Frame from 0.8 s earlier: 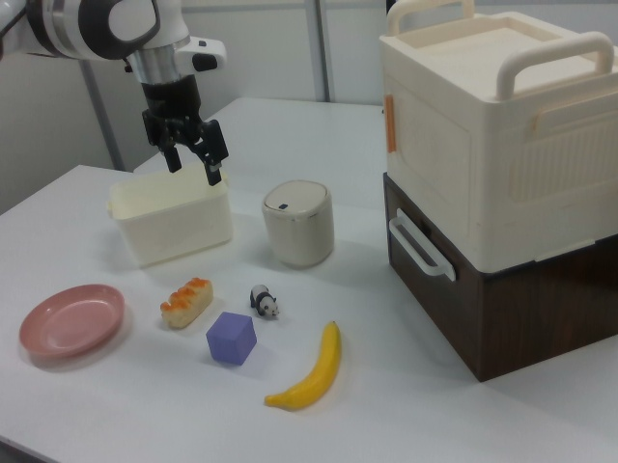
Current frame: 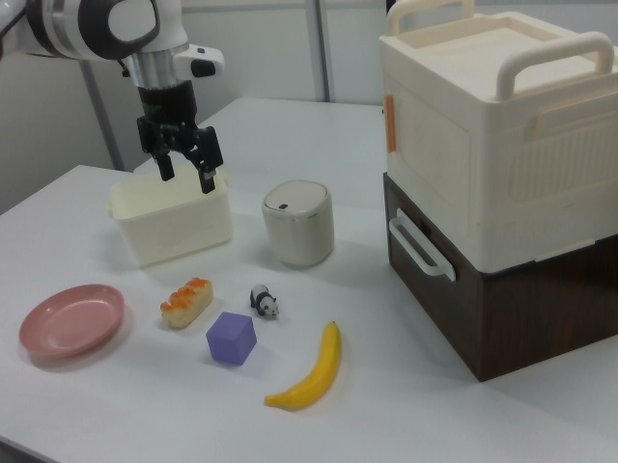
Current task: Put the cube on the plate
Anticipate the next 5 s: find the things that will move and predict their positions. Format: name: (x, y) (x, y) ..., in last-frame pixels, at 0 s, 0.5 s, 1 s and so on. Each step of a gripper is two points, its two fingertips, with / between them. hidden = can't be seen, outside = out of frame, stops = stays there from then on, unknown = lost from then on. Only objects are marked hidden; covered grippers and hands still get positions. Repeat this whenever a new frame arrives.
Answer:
purple cube: (232, 338) (232, 338) (233, 338) (234, 339) (227, 334) (181, 303) (142, 296) (106, 306) (71, 317) (53, 323) (53, 323)
gripper: (208, 192)/(171, 181) (220, 213)/(177, 205) (232, 292)/(190, 280) (246, 333)/(205, 322) (245, 345)/(221, 340) (219, 315)/(194, 313) (118, 288)/(92, 290) (72, 301)/(41, 305) (102, 274)/(60, 279) (193, 220)/(155, 217) (224, 182)/(189, 173)

